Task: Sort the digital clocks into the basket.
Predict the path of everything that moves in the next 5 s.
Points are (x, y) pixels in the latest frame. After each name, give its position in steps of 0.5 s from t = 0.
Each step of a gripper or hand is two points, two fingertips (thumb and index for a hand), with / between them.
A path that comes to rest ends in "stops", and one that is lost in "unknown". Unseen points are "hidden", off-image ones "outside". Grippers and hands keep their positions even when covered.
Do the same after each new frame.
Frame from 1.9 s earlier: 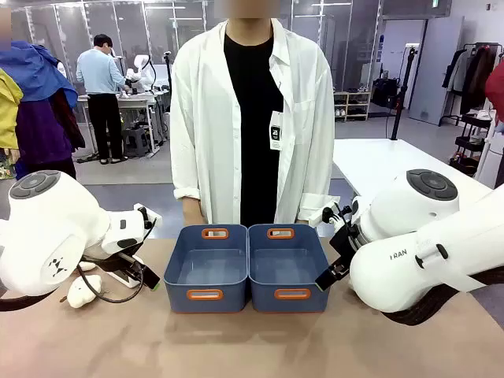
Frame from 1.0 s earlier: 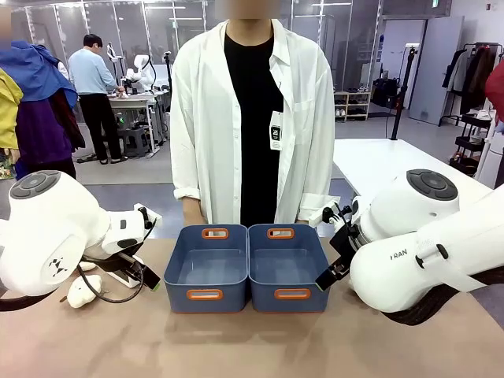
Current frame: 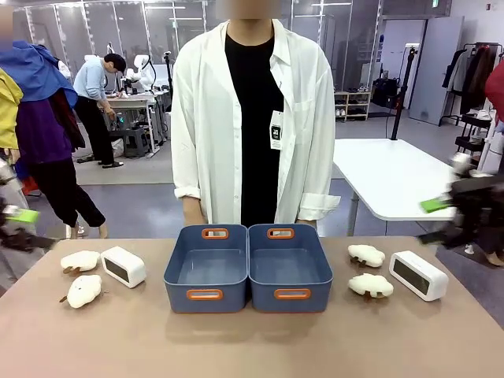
white cloud plush toy: (366, 255) (366, 255) (366, 255) (365, 255) (363, 254) (348, 246) (298, 231) (281, 262) (279, 267) stops
hand on the left: (204, 232)/(197, 243) (205, 231)/(198, 242) (205, 231)/(198, 242) (205, 230)/(198, 242) (204, 230)/(197, 241) (204, 230)/(197, 241) (207, 231)/(200, 242) (201, 228)/(195, 239) (222, 228)/(216, 239) (237, 228)/(231, 239) (240, 228)/(233, 239)
hand on the right: (298, 242)/(303, 254) (298, 241)/(303, 252) (298, 240)/(303, 251) (314, 243)/(323, 256) (334, 248)/(347, 261) (339, 245)/(351, 257) (281, 225)/(291, 238) (267, 260)/(273, 275) (276, 216)/(274, 226) (304, 214)/(302, 224) (329, 239)/(333, 251)
robot's left gripper: (37, 222)/(55, 245) outside outside outside outside outside outside outside (33, 179)/(18, 209) (102, 209)/(74, 228) (103, 209)/(75, 229)
robot's right gripper: (419, 242)/(422, 210) outside stops

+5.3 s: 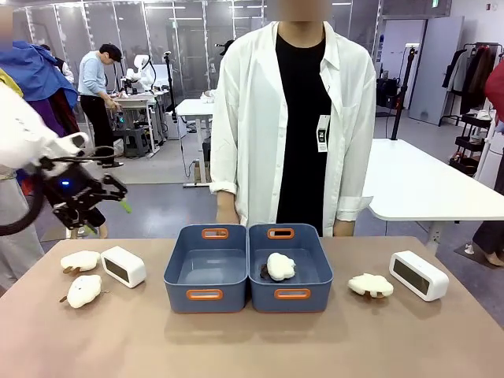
white digital clock: (124, 266) (124, 266) (124, 266) (124, 266) (125, 266) (123, 258) (121, 251) (120, 244) (118, 236) (116, 229) (114, 222)
white cloud plush toy: (80, 261) (80, 261) (80, 261) (80, 261) (86, 261) (112, 261) (138, 261) (164, 261) (190, 261) (217, 260) (243, 260)
hand on the left: (238, 228)/(232, 239) (223, 228)/(217, 239) (209, 228)/(202, 239) (199, 229)/(192, 240) (200, 230)/(192, 241) (211, 225)/(205, 237) (222, 221)/(218, 233) (233, 216)/(230, 229) (244, 211)/(243, 224) (256, 207)/(256, 220) (267, 202)/(268, 216)
hand on the right: (335, 240)/(338, 252) (319, 241)/(322, 253) (303, 241)/(307, 253) (291, 240)/(295, 252) (288, 237)/(291, 249) (292, 237)/(295, 249) (296, 237)/(299, 249) (300, 237)/(303, 249) (304, 237)/(308, 248) (308, 237)/(312, 248) (312, 236)/(316, 248)
robot's left gripper: (129, 213)/(97, 233) (136, 233)/(107, 250) (138, 254)/(109, 269) (127, 272)/(122, 274) (130, 265)/(114, 273) (101, 232)/(80, 238) (89, 243)/(65, 248) (79, 248)/(54, 254) (33, 262)/(7, 268) stops

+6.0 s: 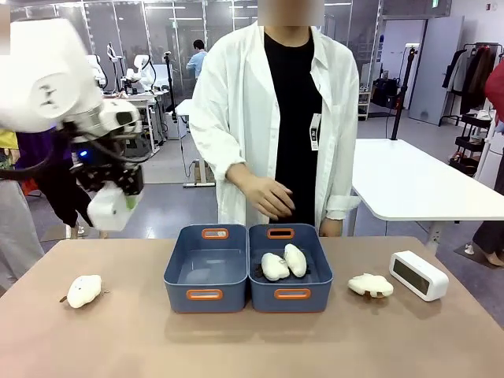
white digital clock: (111, 207) (152, 217) (193, 243) (207, 257) (206, 267) stops
hand on the left: (289, 193)/(294, 208) (253, 207)/(249, 218) (228, 226)/(221, 236) (244, 228)/(238, 239) outside outside outside outside (200, 234)/(194, 245) stops
hand on the right: (320, 236)/(324, 248) (326, 240)/(330, 252) (328, 240)/(332, 252) (320, 240)/(324, 252) (308, 242)/(313, 254) (294, 241)/(299, 253) (293, 240)/(298, 252) (295, 240)/(300, 252) (298, 241)/(303, 252) stops
robot's left gripper: (128, 209)/(108, 207) (169, 227)/(151, 223) (209, 244)/(190, 242) (222, 259)/(204, 260) (224, 265)/(192, 266) (224, 245)/(190, 248) (224, 243)/(190, 245) (224, 242)/(191, 245) (150, 204)/(123, 230) outside outside

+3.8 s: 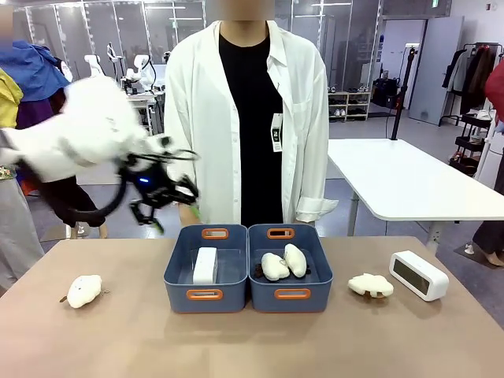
white cloud plush toy: (371, 286) (371, 286) (371, 286) (371, 286) (371, 286) (366, 280) (346, 241) (289, 242) (278, 280) stops
hand on the left: (198, 232)/(192, 243) (202, 235)/(196, 246) (204, 235)/(198, 246) (204, 233)/(197, 244) (204, 231)/(196, 242) (203, 227)/(195, 239) (205, 227)/(197, 239) (200, 228)/(192, 239) (191, 227)/(180, 238) (216, 225)/(208, 235) (240, 228)/(233, 239)
hand on the right: (297, 241)/(302, 253) (301, 240)/(305, 252) (302, 239)/(307, 251) (307, 239)/(311, 250) (338, 247)/(342, 258) (345, 273)/(366, 290) (331, 242)/(351, 254) (276, 231)/(291, 255) (264, 269)/(276, 285) (283, 197)/(278, 203) (330, 233)/(335, 239)
robot's left gripper: (193, 217)/(161, 232) (58, 202)/(52, 242) outside outside stops
robot's right gripper: outside outside outside outside outside outside outside outside outside/(501, 222) outside (467, 280)/(449, 291)

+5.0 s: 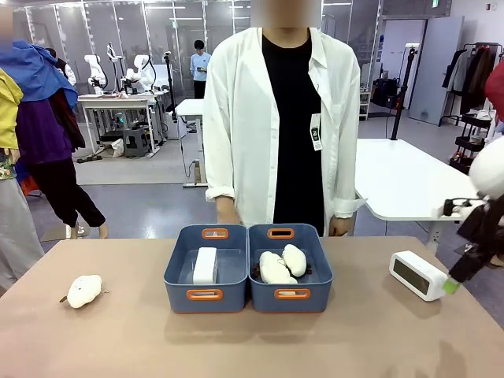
white digital clock: (419, 276) (419, 276) (419, 276) (419, 276) (419, 276) (419, 277) (418, 270) (411, 233) (379, 211) hidden hidden
white cloud plush toy: (84, 291) (84, 291) (84, 291) (84, 291) (84, 291) (84, 291) (84, 291) (85, 292) (103, 280) (158, 275) (222, 274)
hand on the left: (240, 228)/(233, 239) (235, 229)/(227, 241) (225, 228)/(218, 239) (215, 226)/(209, 237) (195, 228)/(182, 240) (189, 219)/(181, 229) (174, 221)/(167, 231) (126, 266)/(99, 286) (123, 270)/(100, 287) (171, 262)/(157, 279) (230, 254)/(224, 272)
hand on the right: (330, 233)/(335, 239) (323, 243)/(328, 254) (312, 245)/(317, 256) (301, 246)/(306, 258) (293, 246)/(298, 258) (293, 246)/(298, 258) (292, 246)/(297, 257) (290, 241)/(294, 253) (292, 240)/(297, 251) (298, 238)/(302, 250) (303, 237)/(308, 248)
robot's right gripper: (467, 280)/(449, 291) (452, 279)/(433, 292) (440, 261)/(419, 272) (421, 259)/(398, 267) (430, 278)/(408, 286) (416, 282)/(410, 284) (420, 277)/(407, 282) (413, 235)/(399, 236) (384, 220)/(372, 219) (333, 199)/(321, 199) outside

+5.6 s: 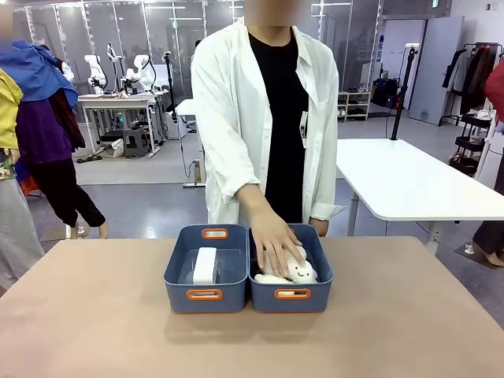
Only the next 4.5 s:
white digital clock: hidden (498, 176) (420, 179) (292, 202) (280, 212) (269, 222) (257, 232) (233, 228) (225, 249) (230, 257)
hand on the left: (301, 245)/(304, 265) (163, 216)/(164, 225) (224, 223)/(220, 232) (249, 225)/(243, 235) (232, 227)/(225, 238) (215, 229)/(207, 240) (198, 231)/(189, 243) (195, 231)/(184, 243) (196, 231)/(185, 243) (198, 232)/(189, 243)
hand on the right: (310, 235)/(314, 246) (327, 244)/(332, 255) (321, 243)/(326, 254) (328, 243)/(332, 254) outside outside outside outside outside outside
robot's right gripper: outside outside/(499, 183) (408, 185)/(398, 185) (289, 205)/(276, 208) (267, 214)/(249, 213) (267, 215)/(249, 214) (258, 234)/(241, 235) (238, 226)/(220, 225) (230, 247)/(212, 246) (237, 255)/(216, 255)

